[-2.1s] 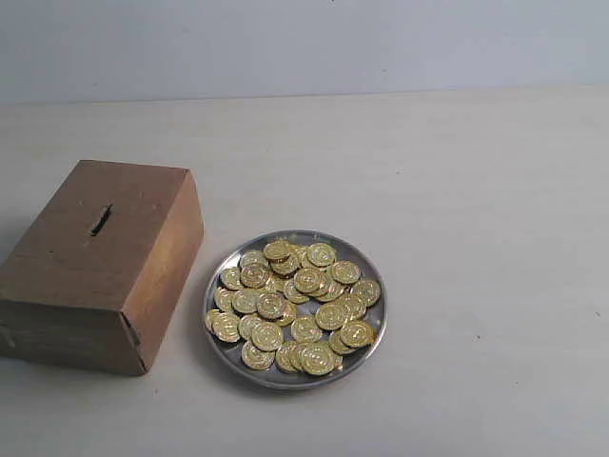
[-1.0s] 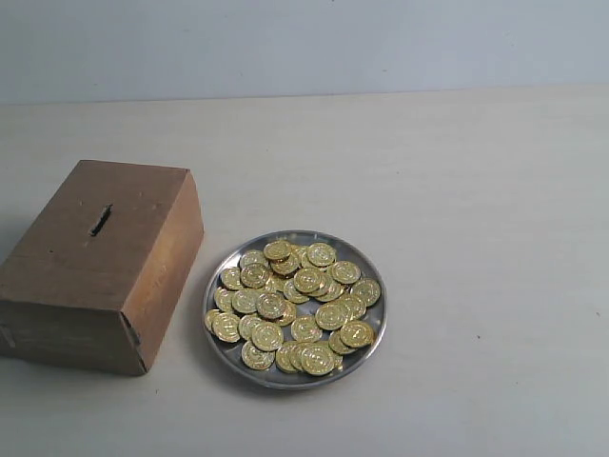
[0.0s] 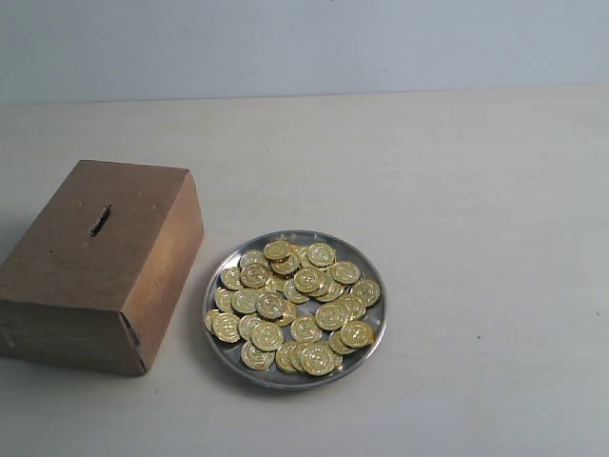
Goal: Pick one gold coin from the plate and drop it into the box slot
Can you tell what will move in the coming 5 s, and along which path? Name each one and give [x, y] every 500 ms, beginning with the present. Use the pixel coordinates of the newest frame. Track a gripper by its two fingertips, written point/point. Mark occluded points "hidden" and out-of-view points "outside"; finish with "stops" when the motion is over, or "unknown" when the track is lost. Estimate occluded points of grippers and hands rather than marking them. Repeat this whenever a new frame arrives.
robot's left gripper: outside [29, 180]/[29, 181] [83, 222]/[83, 223] stops
robot's right gripper: outside [369, 188]/[369, 188] [300, 242]/[300, 242] [284, 272]/[285, 271] [246, 310]/[274, 270] [246, 320]/[273, 283] [257, 323]/[283, 288] [264, 325]/[291, 292] [267, 326]/[295, 292] [267, 330]/[295, 296] [264, 337]/[291, 300]

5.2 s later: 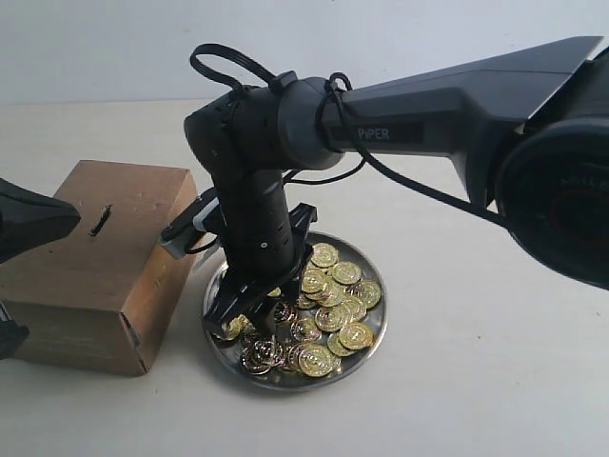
gold coin: [275, 307] [273, 308] [272, 310] [271, 306] [270, 302] [227, 256] hidden hidden hidden hidden hidden
robot's left gripper: [84, 219]/[84, 219] [84, 219]/[84, 219] [84, 219]/[84, 219] [84, 219]/[84, 219] [85, 216]/[86, 216] [137, 199]/[154, 268] [182, 173]/[191, 244] [182, 224]/[181, 298] [187, 228]/[180, 295] [197, 190]/[186, 251] [211, 215]/[194, 266]
robot's right gripper: [266, 335]/[293, 298] [268, 333]/[291, 300] [270, 330]/[290, 302] [271, 327]/[291, 298] [260, 321]/[279, 292] [213, 281]/[234, 249] [187, 242]/[209, 206] [215, 262]/[232, 220] [195, 266]/[215, 223] [187, 268]/[208, 226] [187, 268]/[208, 226]

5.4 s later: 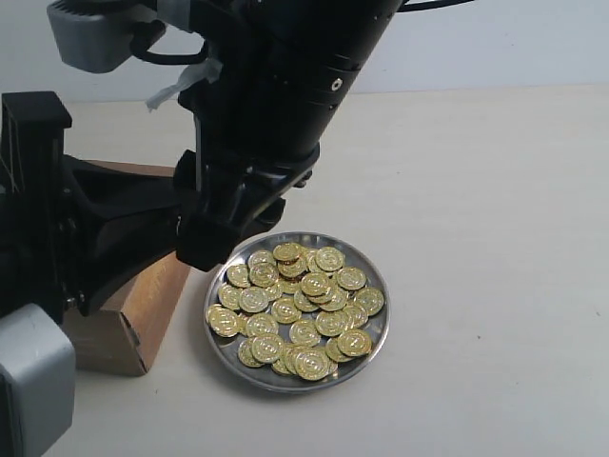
gold coin: hidden hidden hidden [129, 217] [50, 172] [95, 210] [97, 206] [95, 204] [96, 206] [101, 211] [103, 214]
robot's left gripper: [212, 196]/[202, 234] [224, 213]/[212, 247] [221, 239]/[220, 241] [152, 223]/[152, 226] [59, 174]/[61, 175] [102, 217]/[104, 218] [105, 211]/[107, 212] [102, 208]/[104, 209] [102, 209]/[104, 209] [108, 222]/[110, 223] [106, 226]/[113, 228]
robot's right gripper: [187, 268]/[208, 226] [189, 271]/[210, 228] [191, 275]/[212, 230] outside [571, 169]/[571, 169] [533, 251]/[534, 250] stops

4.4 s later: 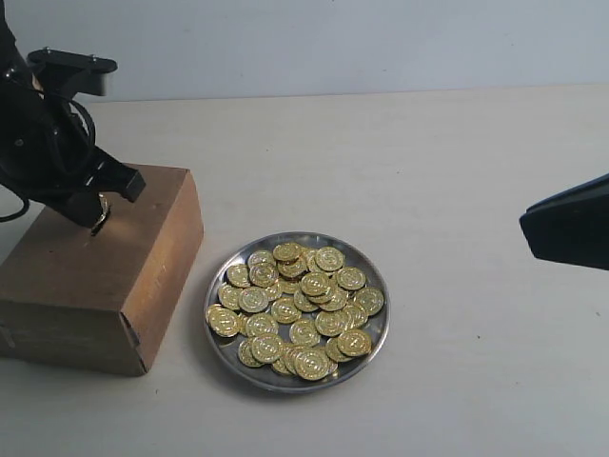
robot's left gripper: [107, 214]/[109, 215] [109, 227]/[111, 227] [79, 199]/[127, 217] outside outside outside [11, 310]/[12, 311] stops
robot's right gripper: [532, 251]/[532, 251] [532, 252]/[532, 251] [531, 246]/[532, 246] outside [598, 265]/[599, 265] [546, 333]/[546, 332] [538, 354]/[538, 353] outside outside outside outside

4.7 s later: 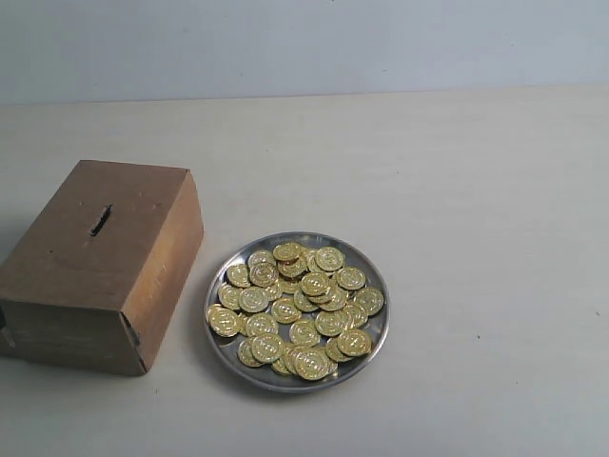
robot's left gripper: [11, 312]/[12, 313] [11, 312]/[12, 313] [11, 312]/[12, 313] outside outside outside stops

